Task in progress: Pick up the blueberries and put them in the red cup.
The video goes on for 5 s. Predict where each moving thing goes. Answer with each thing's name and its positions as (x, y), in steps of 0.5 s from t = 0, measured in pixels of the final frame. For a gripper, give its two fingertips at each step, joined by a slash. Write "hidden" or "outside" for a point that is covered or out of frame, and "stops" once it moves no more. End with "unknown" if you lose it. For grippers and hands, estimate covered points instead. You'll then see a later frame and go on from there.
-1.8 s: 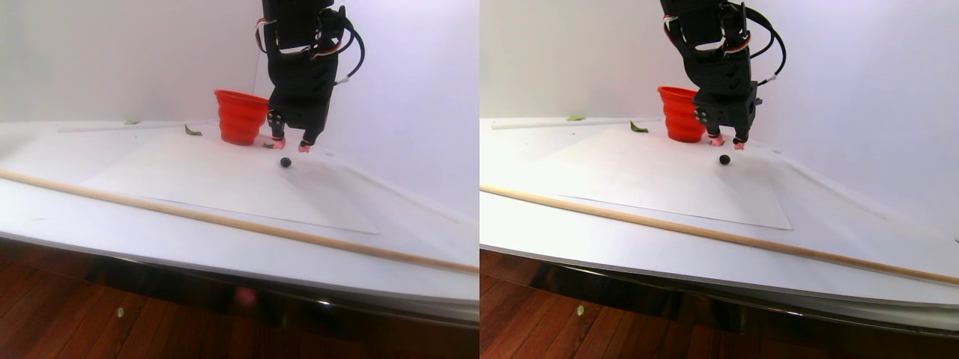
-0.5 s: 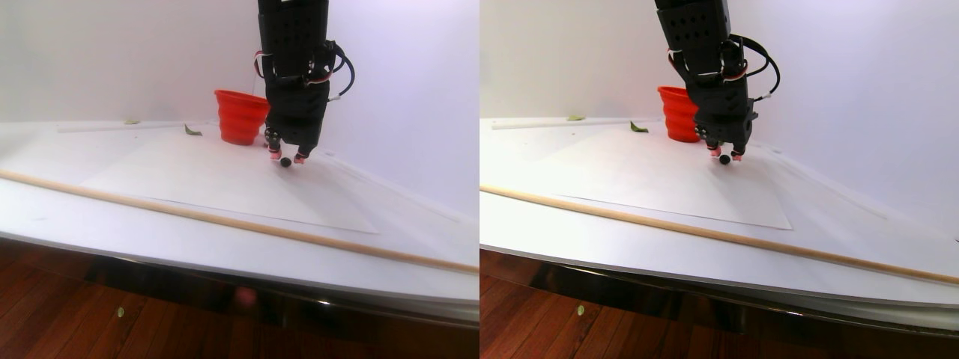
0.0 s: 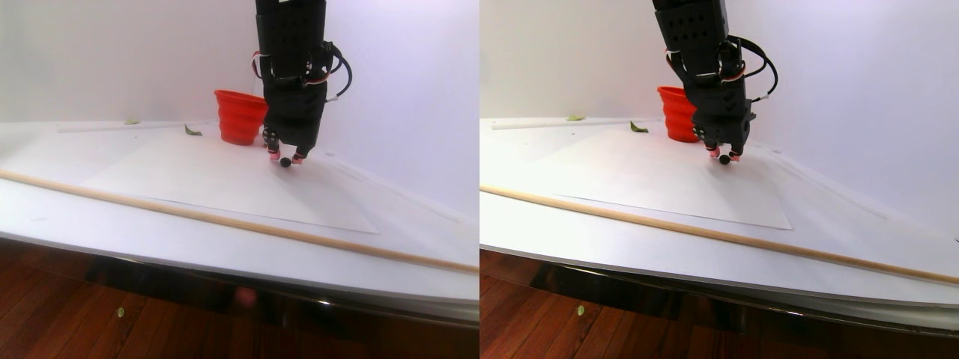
dark blueberry: (285, 162) (285, 162) (285, 162) (285, 162) (279, 159) (276, 147) (271, 133) (266, 121) (264, 113) (257, 102) (250, 92)
black gripper with pink tips: (274, 160)/(297, 163) (276, 163)/(295, 165) (277, 163)/(294, 165) (276, 162)/(292, 163) (270, 159)/(288, 160) (267, 148)/(285, 150) (262, 133)/(280, 135) (257, 120)/(275, 121) (255, 113)/(273, 114) (248, 102)/(266, 103) (241, 90)/(259, 92)

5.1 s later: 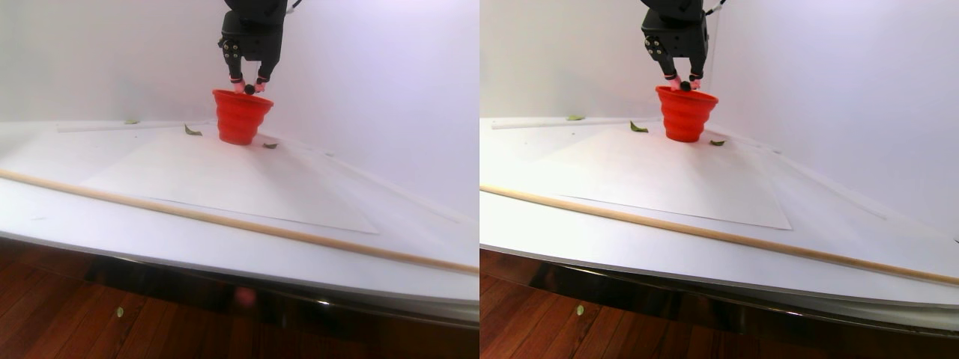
black gripper with pink tips: (240, 88)/(258, 90) (238, 86)/(256, 87) (235, 84)/(255, 84) (233, 82)/(253, 82) (232, 80)/(253, 80) (231, 74)/(252, 74) (230, 68)/(252, 68) (229, 63)/(251, 64) (228, 55)/(250, 58) stops

